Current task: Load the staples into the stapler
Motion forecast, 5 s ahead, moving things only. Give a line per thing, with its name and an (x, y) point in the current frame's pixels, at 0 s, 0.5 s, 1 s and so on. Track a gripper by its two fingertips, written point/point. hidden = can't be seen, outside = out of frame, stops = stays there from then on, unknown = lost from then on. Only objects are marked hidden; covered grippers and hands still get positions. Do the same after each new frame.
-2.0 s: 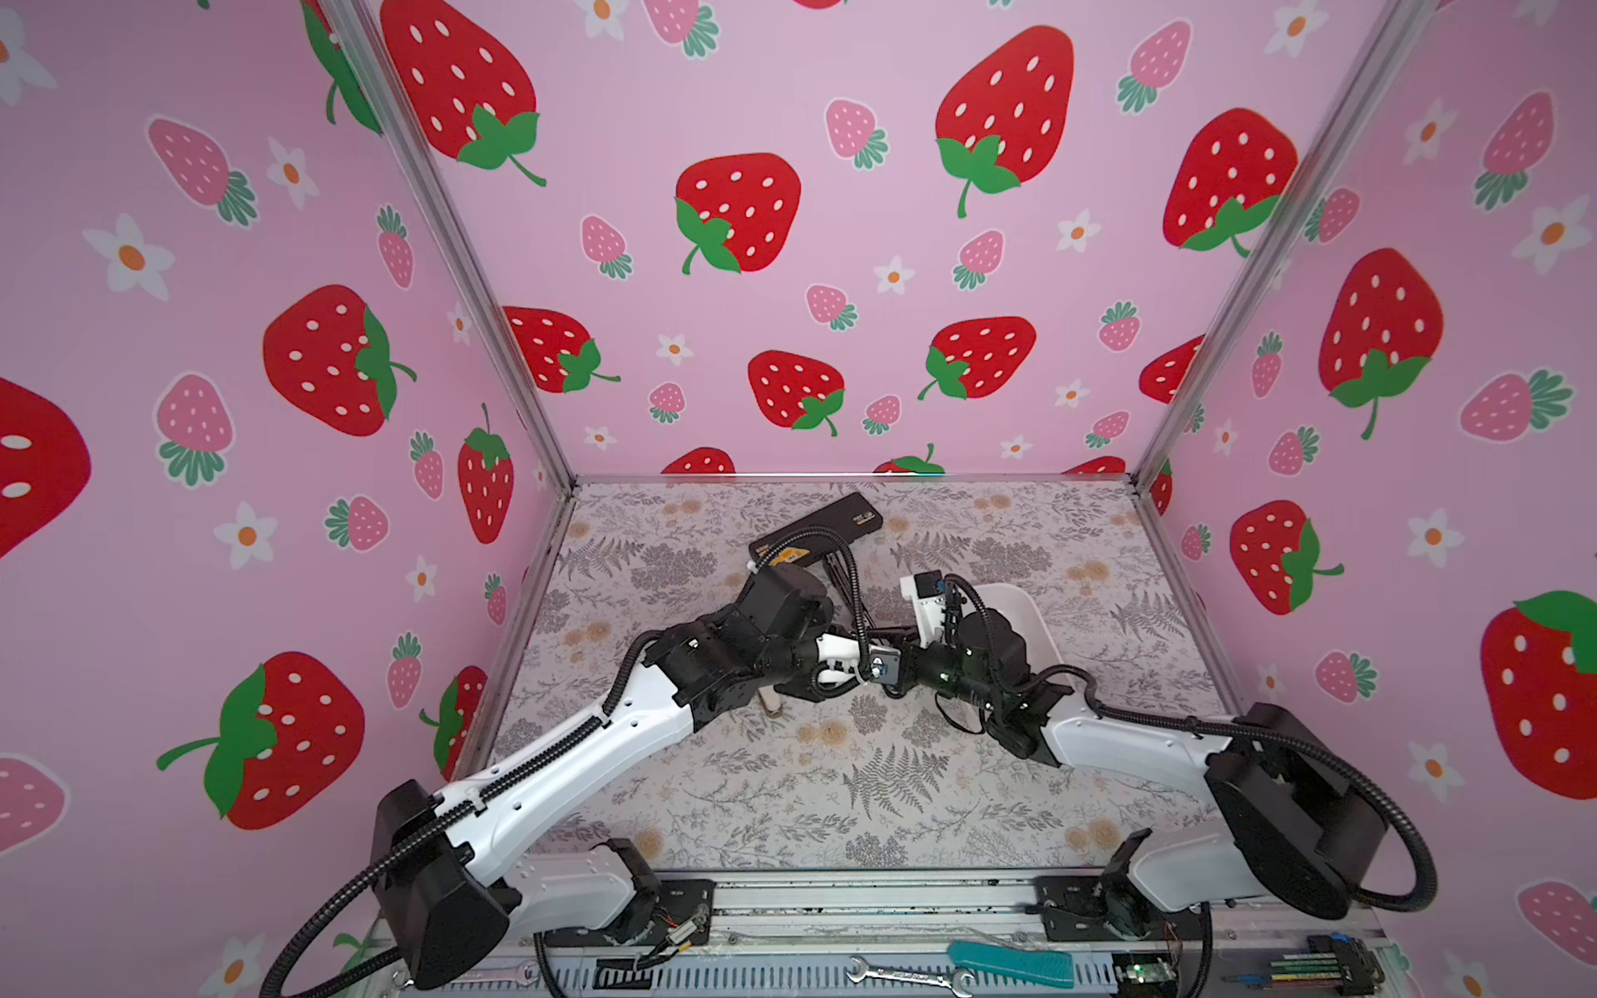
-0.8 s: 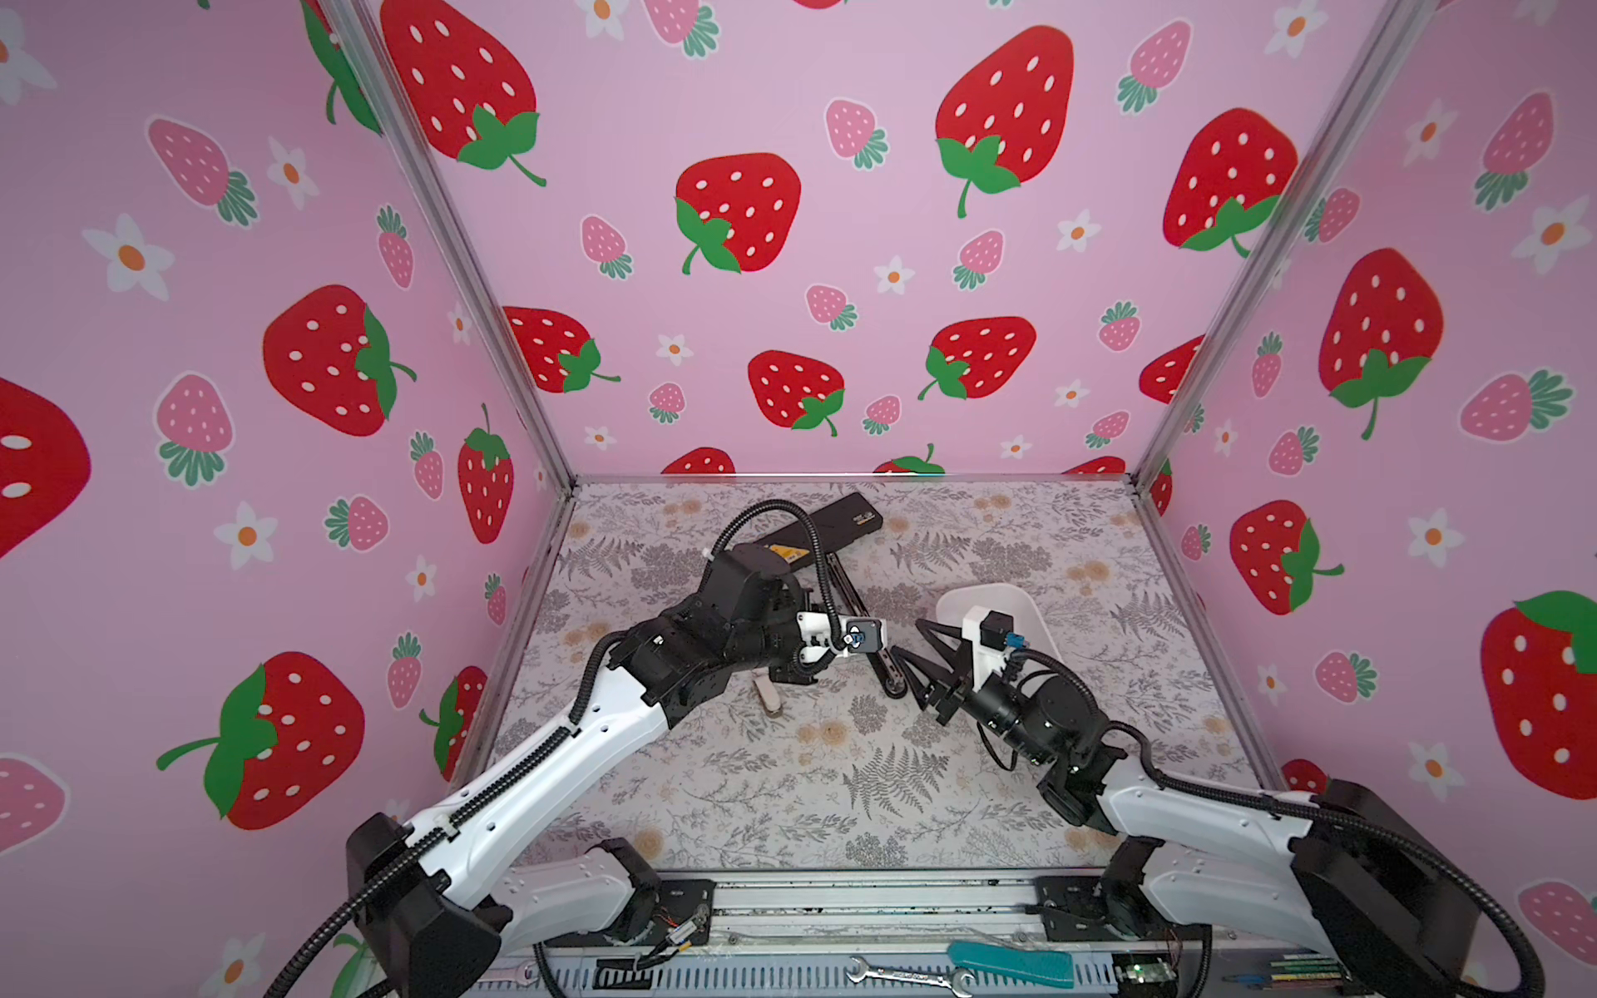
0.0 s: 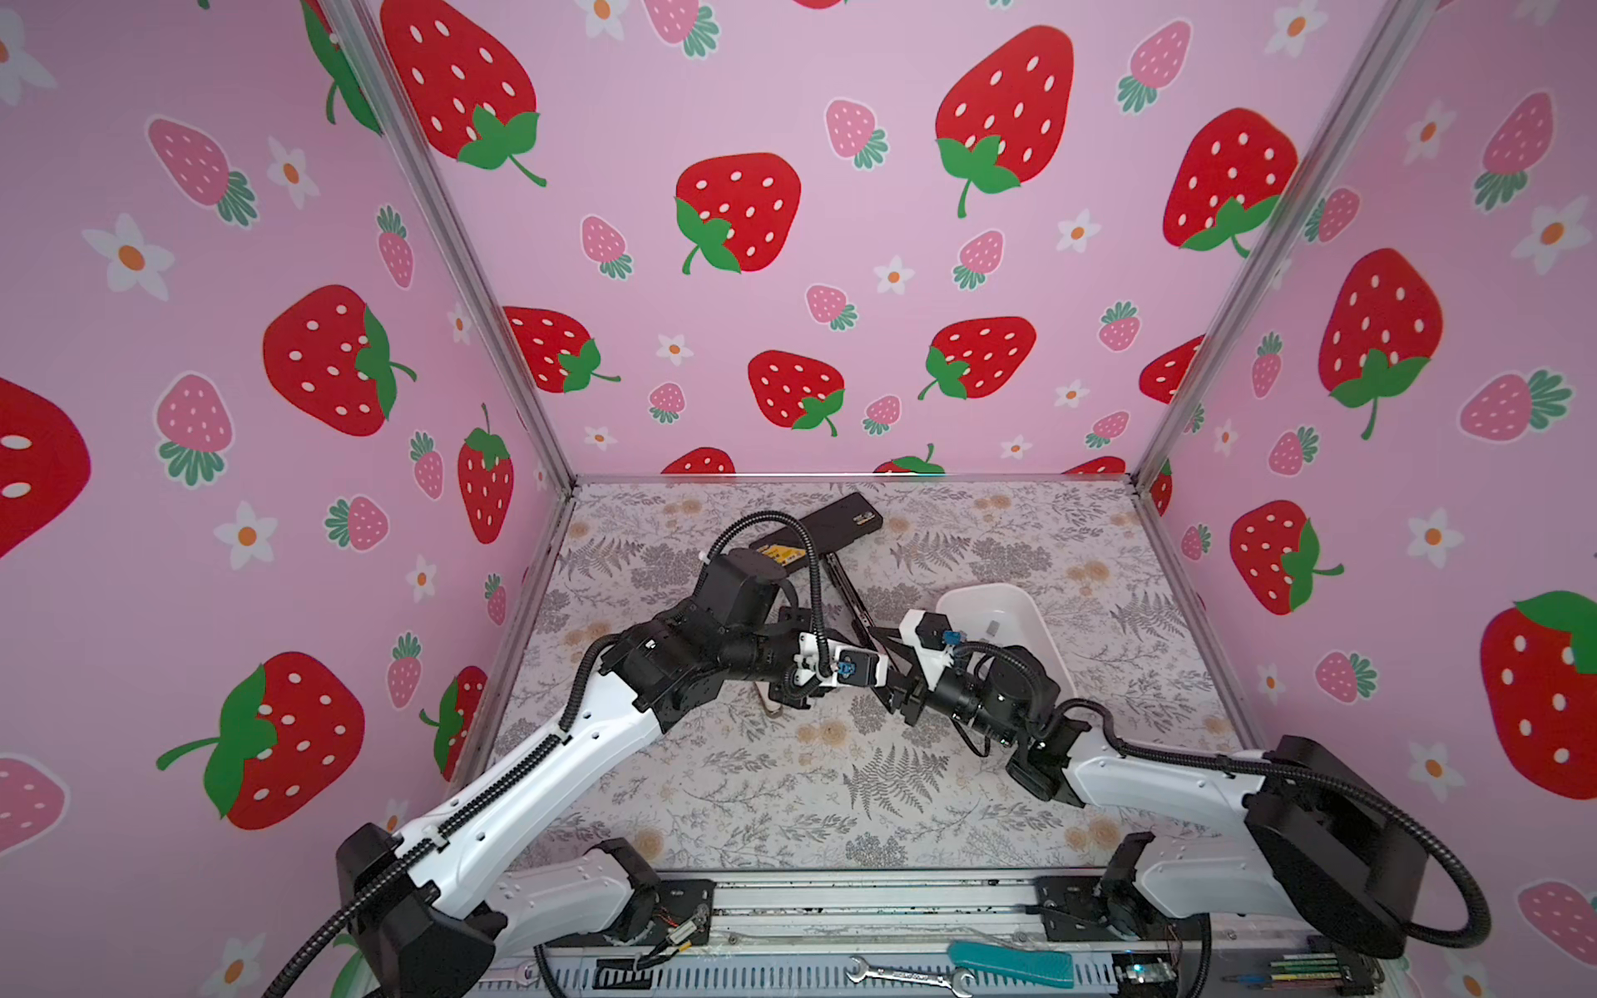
left gripper: (833, 626)/(806, 696) (829, 636)/(801, 709) (829, 646)/(798, 719) (829, 651)/(796, 726) (829, 651)/(796, 726) (845, 614)/(812, 707) (820, 571)/(793, 645) (796, 534)/(773, 589) stops
right gripper: (871, 631)/(866, 681) (873, 634)/(863, 694) (871, 646)/(856, 709) (852, 653)/(847, 709) (846, 675)/(844, 702) (841, 669)/(839, 689) (832, 660)/(829, 680) (825, 653)/(822, 673) (833, 665)/(828, 683) (840, 673)/(835, 691) (849, 679)/(841, 697)

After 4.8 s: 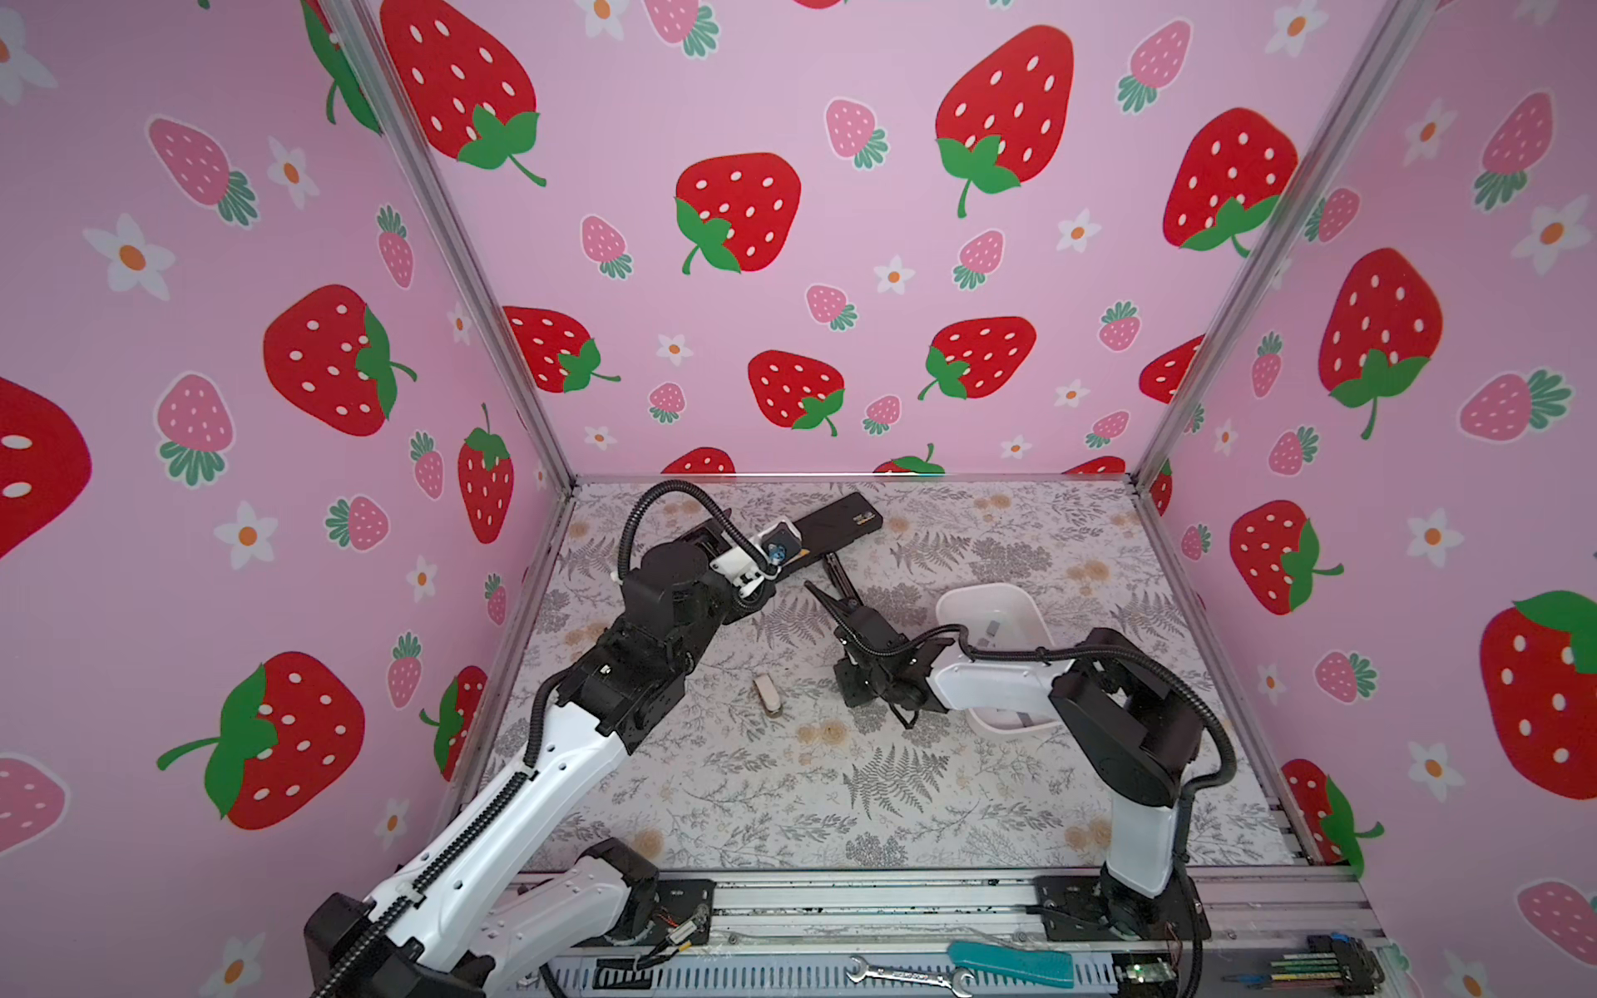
left gripper: (796, 539)/(771, 596) (800, 547)/(771, 611) (777, 571)/(759, 662) (785, 614)/(756, 702) (785, 641)/(755, 713) (780, 663)/(754, 719) (776, 681)/(754, 724) (776, 687)/(756, 718) (776, 691)/(760, 712) (794, 673)/(781, 693) (807, 665)/(796, 686)
right gripper: (848, 679)/(841, 696) (850, 679)/(841, 698) (851, 677)/(839, 699) (847, 656)/(842, 689) (847, 650)/(846, 684) (849, 648)/(850, 681) (851, 646)/(853, 679) (851, 646)/(853, 679) (851, 646)/(853, 679) (861, 648)/(869, 681) (863, 645)/(857, 672)

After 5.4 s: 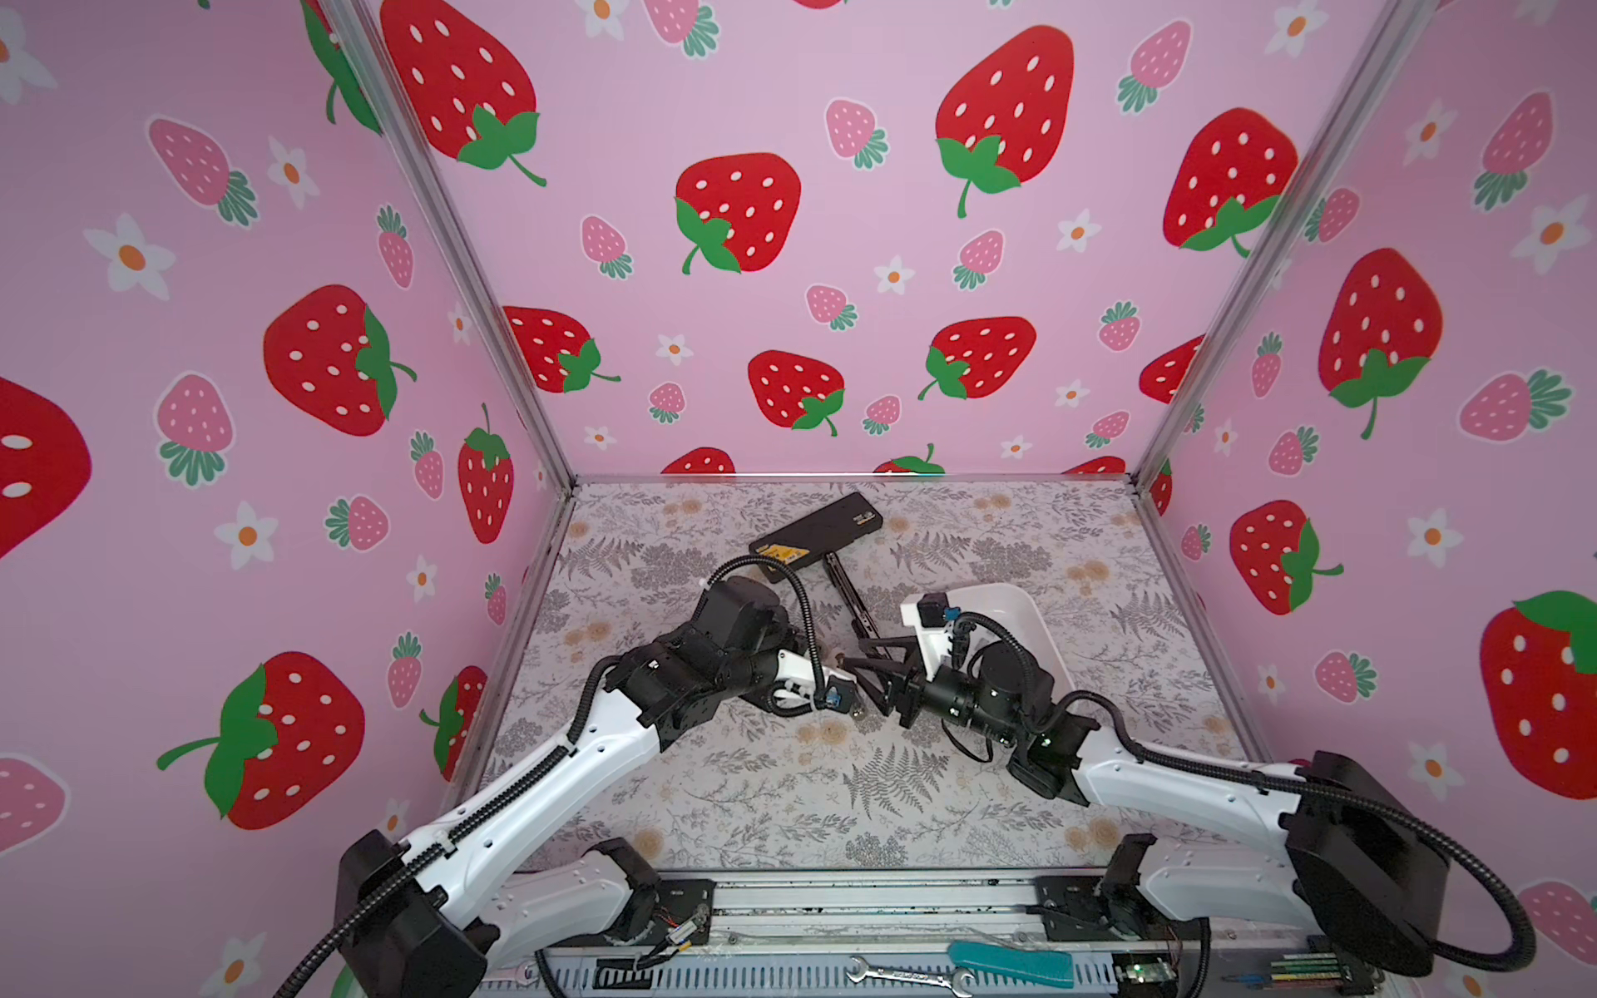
right gripper: (863, 641)/(841, 664) (847, 646)/(832, 666) (837, 652)/(828, 669) (829, 656)/(826, 671) (829, 653)/(829, 669) (840, 649)/(838, 668) (887, 636)/(869, 656) (895, 647)/(870, 685) (869, 659)/(850, 712) (843, 677)/(836, 726) (832, 685)/(830, 723)

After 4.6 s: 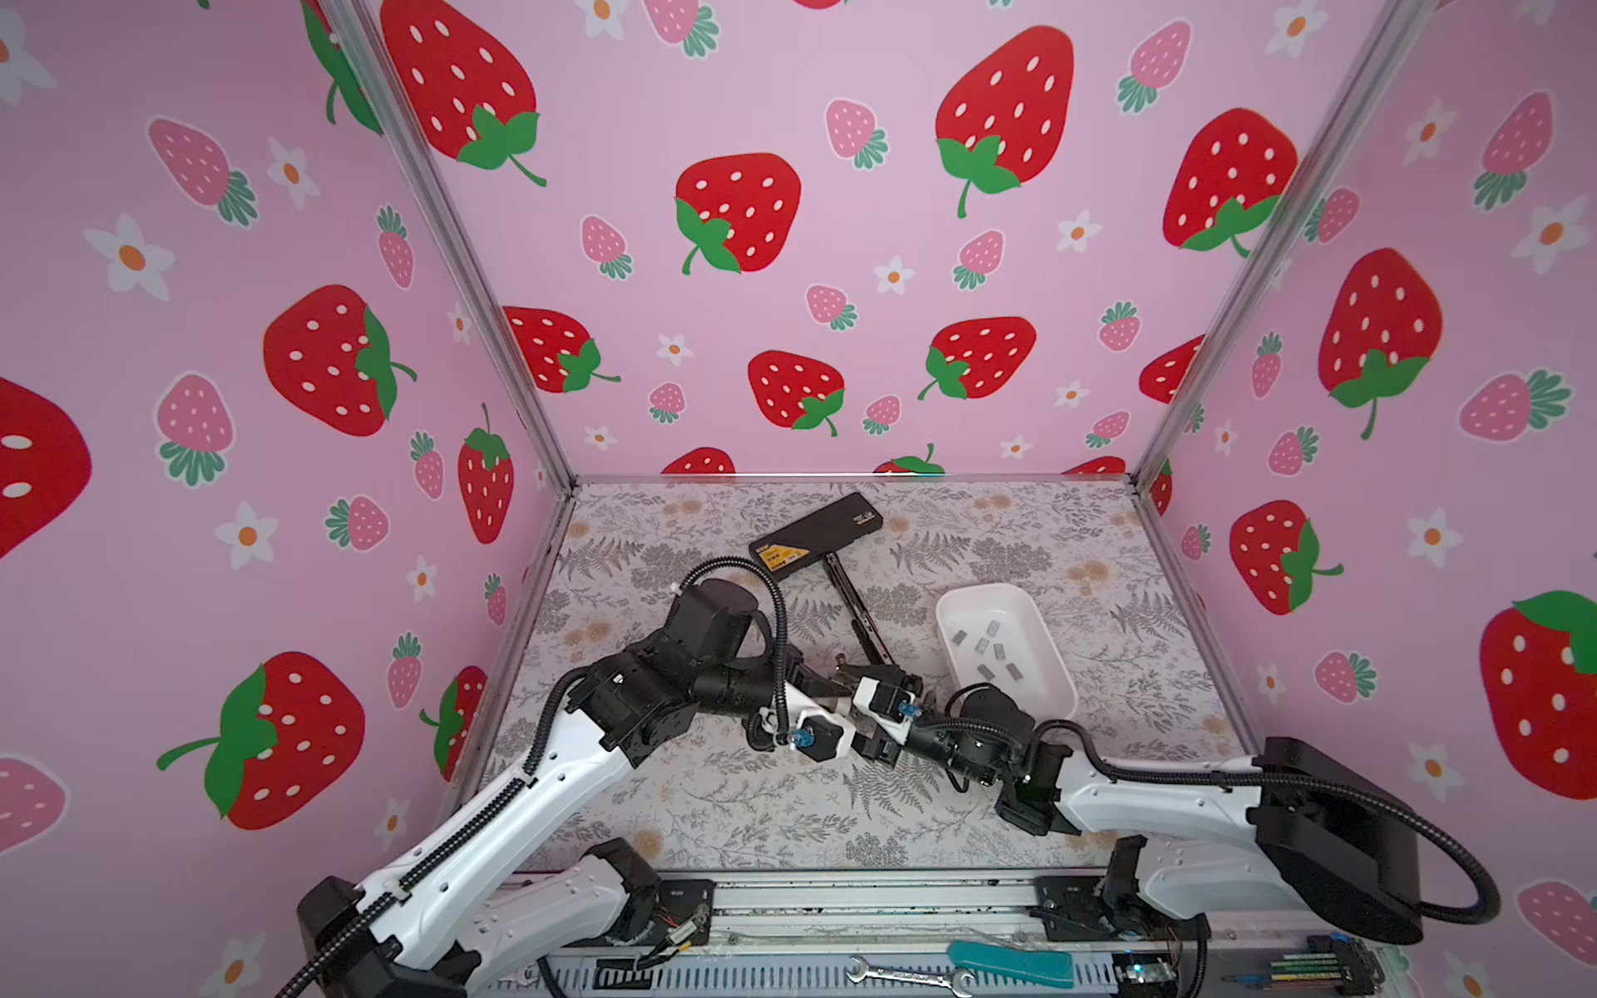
left gripper: (836, 684)/(821, 706) (836, 686)/(821, 709) (836, 689)/(821, 711) (836, 669)/(803, 724) (806, 586)/(786, 684) (745, 593)/(759, 656) (684, 599)/(732, 629) (644, 643)/(709, 640) (646, 697)/(695, 685) (649, 716)/(693, 701) (662, 716)/(705, 701)
right gripper: (838, 681)/(833, 729) (831, 686)/(829, 721) (831, 691)/(829, 714) (833, 694)/(831, 714) (838, 666)/(833, 681) (824, 694)/(820, 711) (810, 722)/(807, 741) (803, 745)/(801, 765) (830, 746)/(824, 766) (841, 746)/(833, 766) (848, 746)/(836, 770)

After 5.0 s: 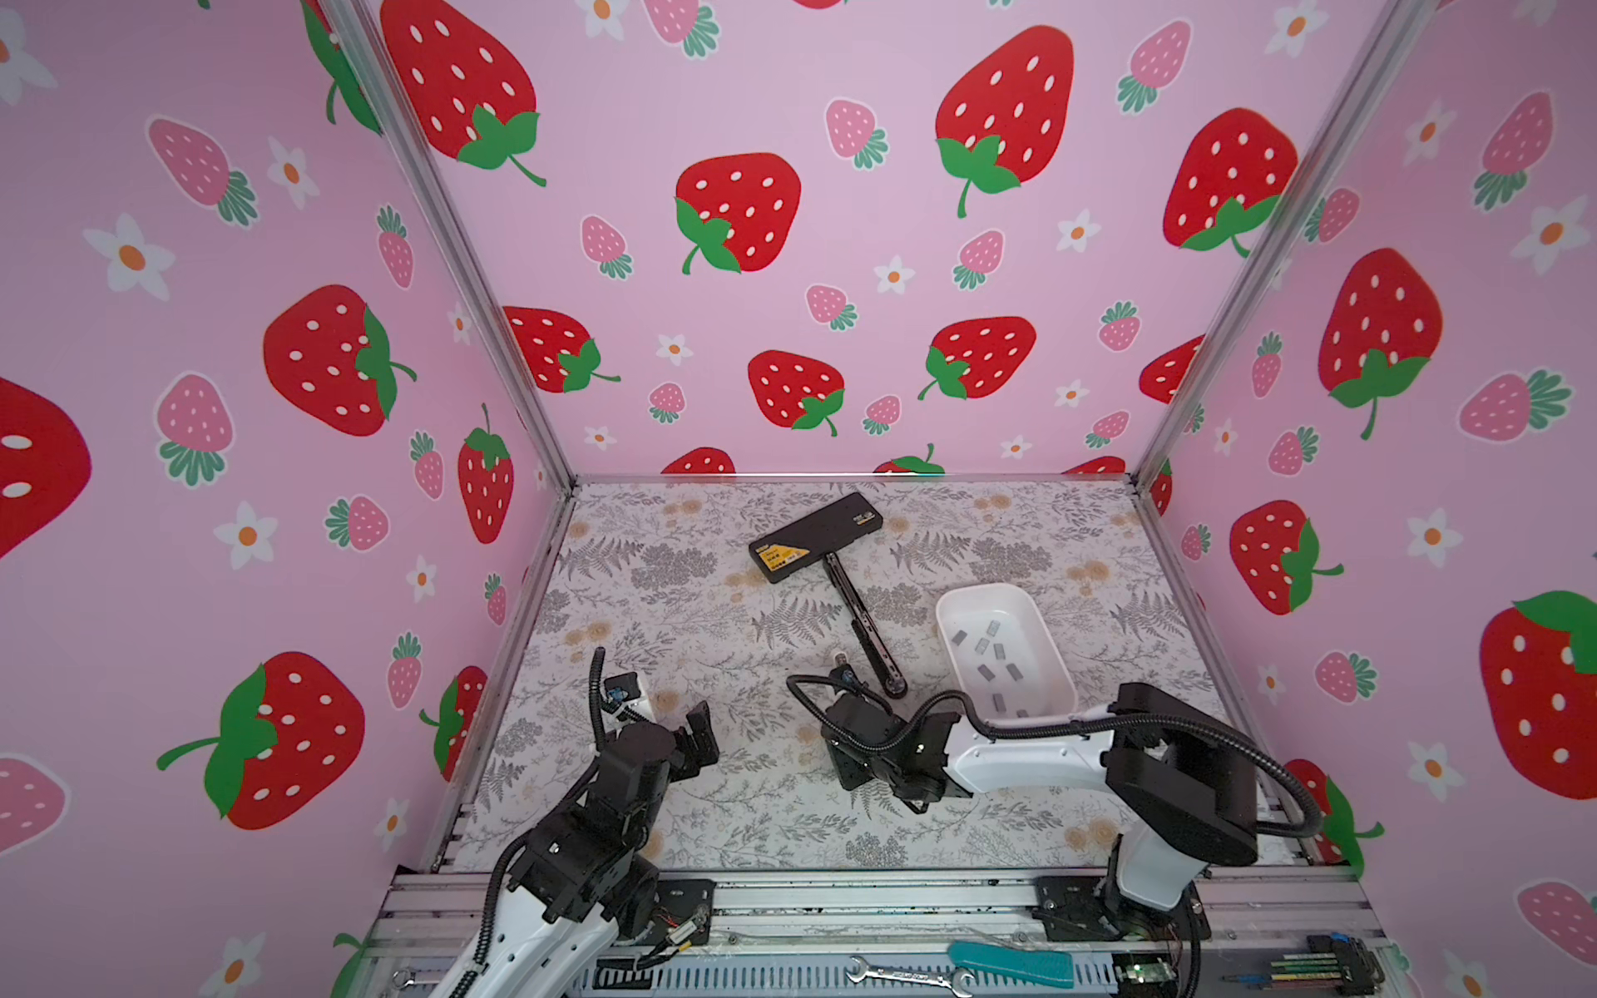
left gripper: (664, 716)/(706, 701) (666, 716)/(711, 701) (674, 721)/(719, 704) (696, 688)/(737, 673) (715, 658)/(752, 646) (697, 677)/(737, 664) (691, 674)/(734, 659) (691, 674)/(734, 659) (691, 675)/(734, 660) (691, 676)/(734, 661) (707, 675)/(750, 663)
right gripper: (848, 746)/(836, 771) (858, 721)/(851, 746) (961, 646)/(931, 651) (978, 646)/(958, 659) (991, 646)/(981, 665) (984, 638)/(976, 654) (978, 637)/(971, 649) stops

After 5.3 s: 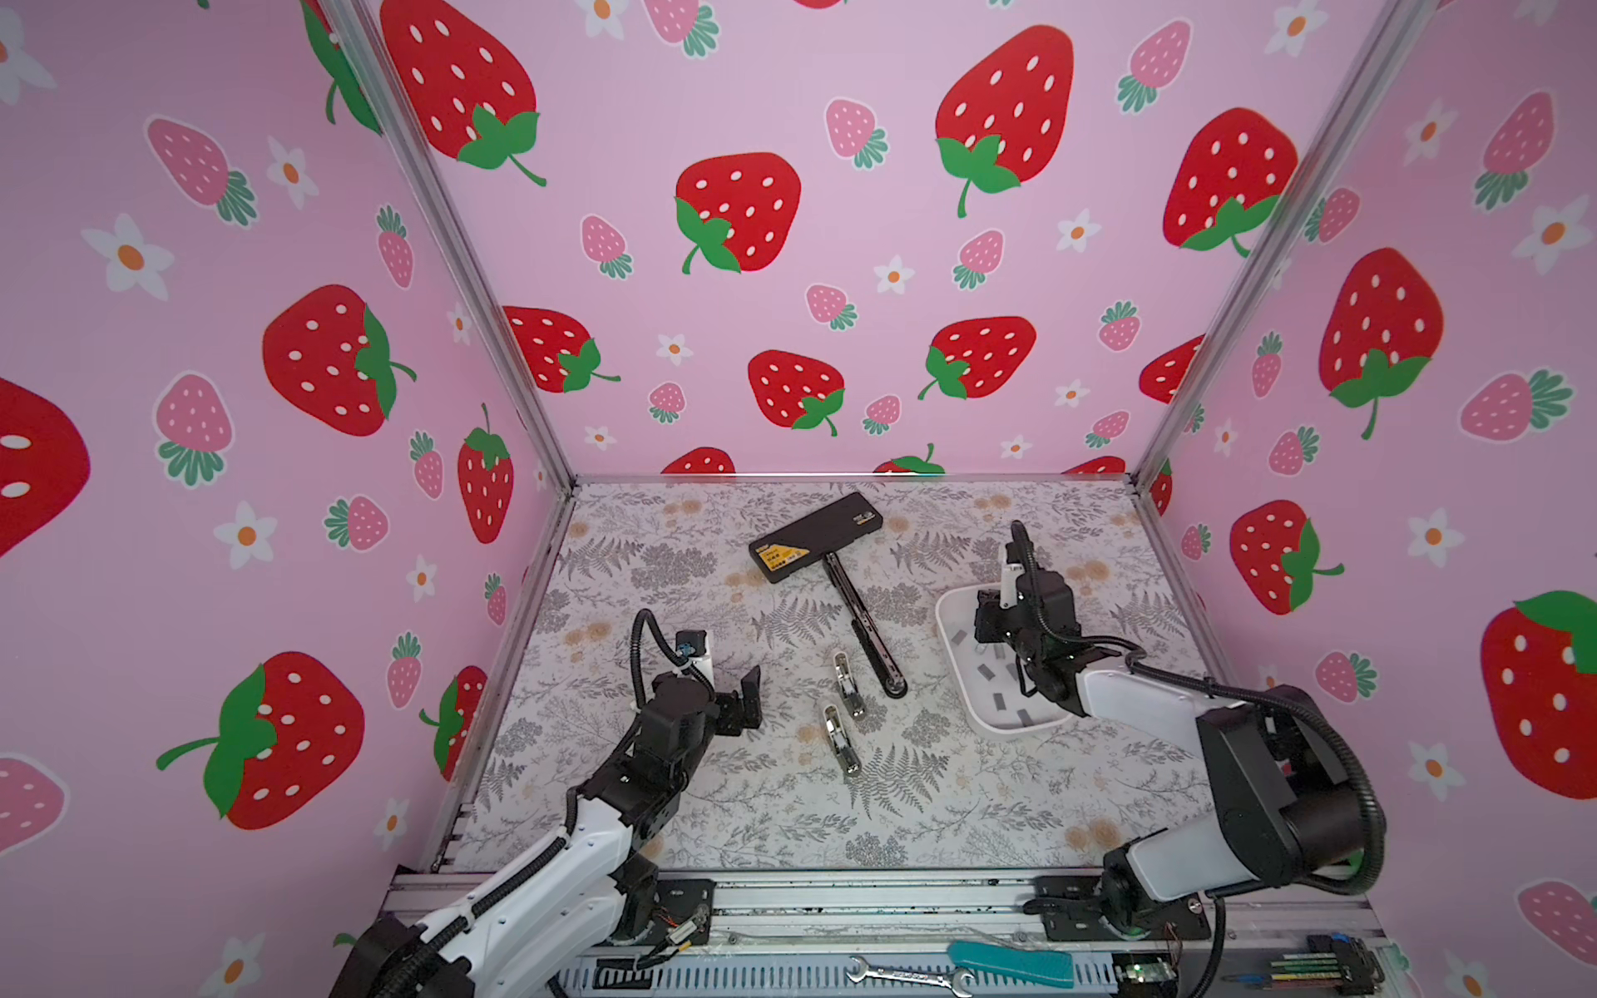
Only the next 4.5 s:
right gripper: (983, 626)/(976, 636) (974, 604)/(967, 607) (924, 623)/(917, 629) (885, 638)/(880, 646) (877, 644)/(872, 651) stops

